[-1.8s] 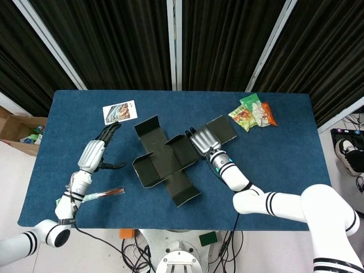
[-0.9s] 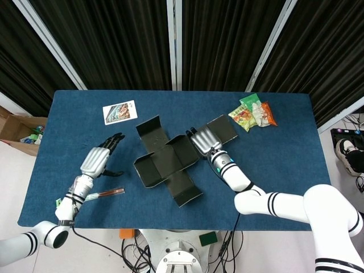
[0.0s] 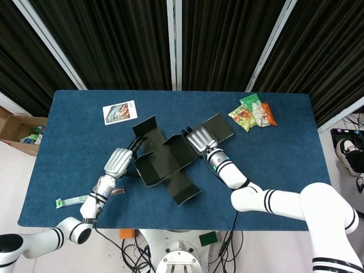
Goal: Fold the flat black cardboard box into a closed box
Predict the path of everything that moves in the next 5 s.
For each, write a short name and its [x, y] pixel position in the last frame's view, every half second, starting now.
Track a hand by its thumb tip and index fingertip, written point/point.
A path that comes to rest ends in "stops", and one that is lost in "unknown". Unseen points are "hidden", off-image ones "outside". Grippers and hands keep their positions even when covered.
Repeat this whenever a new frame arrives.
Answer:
black cardboard box: [177, 155] [175, 155] [175, 154] [172, 154] [168, 153] [164, 153] [159, 151] [154, 145] [143, 126] [149, 130] [145, 136]
left robot hand: [142, 175]/[147, 138] [150, 175]/[154, 138] [154, 173]/[155, 136] [155, 175]/[156, 139] [157, 178]/[155, 144] [157, 179]/[152, 149] [154, 175]/[147, 148] [149, 168]/[140, 145] [137, 148]/[125, 132] [144, 153]/[134, 137] [147, 160]/[139, 140]
right robot hand: [189, 154]/[183, 131] [183, 153]/[176, 132] [179, 154]/[172, 135] [172, 156]/[165, 138] [165, 159]/[155, 141] [160, 160]/[142, 141] [168, 157]/[147, 134] [198, 153]/[180, 121] [220, 146]/[218, 105] [191, 143]/[184, 100] [179, 141]/[170, 101]

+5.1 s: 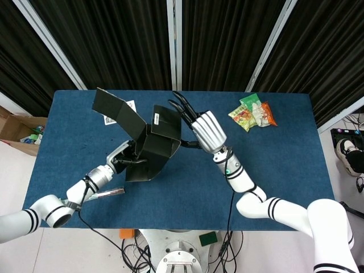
black cardboard box: [144, 136] [143, 137] [148, 138] [154, 146] [161, 151] stops
left robot hand: [147, 161]/[139, 140] [148, 165]/[142, 140] [145, 170]/[145, 142] [148, 176]/[150, 148] [153, 181]/[155, 152] [154, 183]/[157, 153] [156, 184]/[159, 154] stops
right robot hand: [177, 141]/[168, 101] [170, 148]/[157, 111] [167, 159]/[151, 133] [169, 167]/[153, 148] [168, 177]/[152, 159] [169, 179]/[160, 167] [170, 179]/[163, 169] [171, 180]/[165, 170] [171, 181]/[166, 171] stops

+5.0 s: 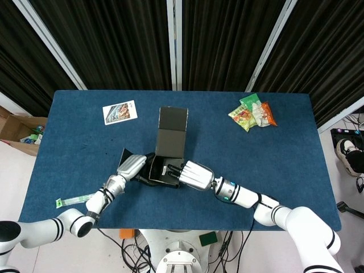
black cardboard box: [163, 151] [163, 151] [164, 151] [164, 148] [169, 146] [173, 146] [172, 146] [165, 143] [163, 139] [163, 131] [172, 129]
left robot hand: [158, 184]/[158, 154] [158, 184]/[158, 154] [158, 182]/[158, 153] [156, 181]/[158, 151] [155, 178]/[155, 153] [152, 175]/[152, 147] [149, 172]/[149, 141] [145, 169]/[142, 138] [143, 169]/[140, 138] [139, 172]/[138, 147] [144, 171]/[143, 151]
right robot hand: [172, 181]/[168, 172] [175, 180]/[171, 169] [174, 181]/[172, 172] [173, 179]/[174, 170] [179, 175]/[170, 158] [197, 178]/[187, 148] [205, 188]/[206, 151] [179, 178]/[188, 143] [171, 171]/[183, 138] [171, 165]/[185, 136] [179, 165]/[193, 134]

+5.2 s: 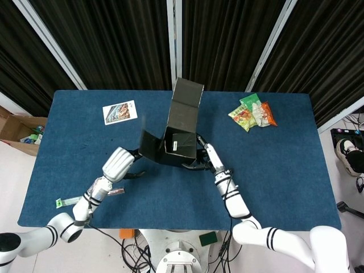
black cardboard box: [176, 127] [173, 136] [171, 139] [171, 140] [171, 141] [171, 141] [169, 142] [169, 140] [169, 137] [167, 134] [163, 135]
left robot hand: [146, 171]/[146, 152] [158, 167]/[159, 150] [158, 167]/[162, 150] [160, 172]/[163, 154] [161, 177]/[167, 160] [161, 178]/[168, 164] [160, 179]/[167, 167] [158, 178]/[165, 165] [153, 177]/[163, 160] [149, 176]/[156, 152] [144, 173]/[147, 142]
right robot hand: [183, 165]/[196, 134] [181, 175]/[188, 142] [181, 177]/[185, 145] [181, 178]/[185, 146] [183, 179]/[186, 147] [183, 180]/[186, 147] [181, 181]/[184, 149] [179, 179]/[184, 147] [178, 176]/[184, 144] [174, 172]/[182, 138] [170, 177]/[177, 142]

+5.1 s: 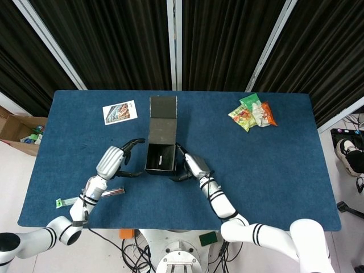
black cardboard box: [162, 136] [167, 138] [167, 138] [167, 137] [167, 136] [168, 151] [165, 163] [158, 167] [156, 167] [157, 166] [158, 163]
left robot hand: [143, 173]/[145, 140] [144, 177]/[142, 140] [149, 175]/[148, 141] [155, 173]/[152, 142] [158, 175]/[153, 143] [160, 180]/[156, 147] [156, 180]/[156, 146] [147, 176]/[153, 142] [142, 177]/[143, 142] [136, 174]/[132, 138] [130, 167]/[124, 131]
right robot hand: [169, 178]/[176, 143] [183, 183]/[184, 146] [199, 173]/[202, 135] [206, 170]/[209, 134] [204, 162]/[208, 135] [183, 146]/[184, 124] [168, 150]/[164, 123] [161, 169]/[155, 133] [161, 172]/[154, 136] [163, 174]/[154, 143] [166, 171]/[156, 150]

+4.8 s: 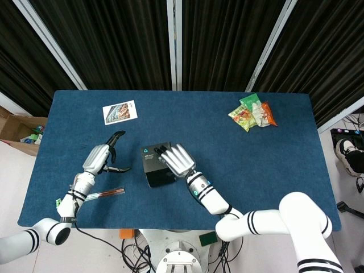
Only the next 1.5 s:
left robot hand: [131, 168]/[125, 132] [128, 166]/[123, 129] [92, 167]/[89, 138] [63, 186]/[55, 158]
right robot hand: [166, 172]/[155, 149] [166, 170]/[157, 150] [211, 158]/[209, 137] [274, 168]/[282, 139]

